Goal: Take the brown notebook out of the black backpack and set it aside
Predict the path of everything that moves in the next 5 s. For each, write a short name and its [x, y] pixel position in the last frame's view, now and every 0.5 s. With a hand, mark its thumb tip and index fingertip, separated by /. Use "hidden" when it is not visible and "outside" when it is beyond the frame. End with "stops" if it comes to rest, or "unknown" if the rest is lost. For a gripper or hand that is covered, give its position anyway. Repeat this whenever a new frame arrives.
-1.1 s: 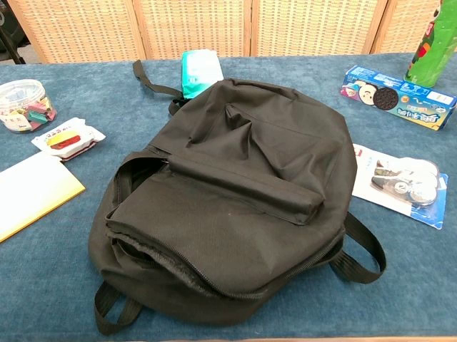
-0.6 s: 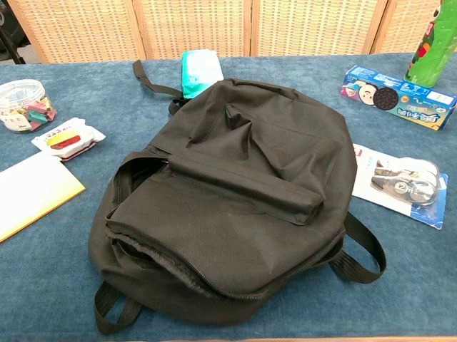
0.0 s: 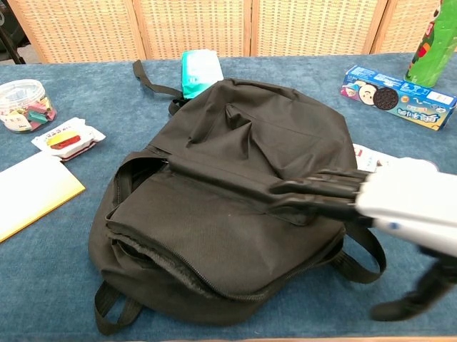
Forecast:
brown spiral notebook: hidden hidden [251, 191] [251, 191] [251, 191] [251, 189] [251, 185] [251, 185] [251, 184] [252, 183] [257, 180]
black backpack: [224, 201] [224, 201] [224, 201] [224, 200] [224, 197] [223, 190] [223, 182] [223, 181] [223, 179] [224, 177] [227, 172]
left robot hand: outside outside outside outside outside outside [41, 191]/[96, 66] [113, 224]/[178, 140] [169, 224]/[226, 163] [207, 233]/[262, 179] [231, 235]/[280, 185]
right robot hand: [371, 314]/[268, 209] [295, 306]/[210, 195] [239, 224]/[207, 184] [239, 173]/[220, 160] [245, 101]/[231, 85] [252, 80]/[242, 66] [257, 58]/[247, 47] [258, 55]/[249, 44] [256, 51]/[249, 41] [262, 48]/[258, 37] [267, 44]/[266, 32]

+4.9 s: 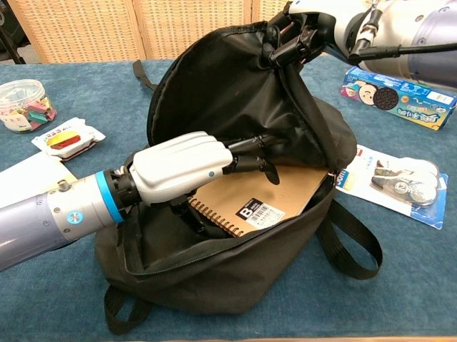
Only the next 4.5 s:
brown spiral notebook: [256, 180] [261, 176] [261, 165] [226, 153] [199, 105] [146, 4] [25, 14] [4, 114] [2, 166] [1, 187]
black backpack: [226, 173] [230, 170] [231, 167] [231, 169] [233, 174] [235, 180] [236, 192] stops
left robot hand: [230, 235]/[277, 183] [238, 227]/[288, 188] [248, 185]/[289, 180] [203, 133]/[237, 128] [162, 71]/[201, 51] outside outside outside outside outside
right robot hand: [266, 44]/[266, 33] [270, 42]/[270, 30] [278, 40]/[277, 26] [297, 49]/[293, 37] [310, 61]/[306, 48] [306, 71]/[301, 58] [299, 100]/[291, 87] [303, 130]/[301, 113] [341, 162]/[306, 124] outside

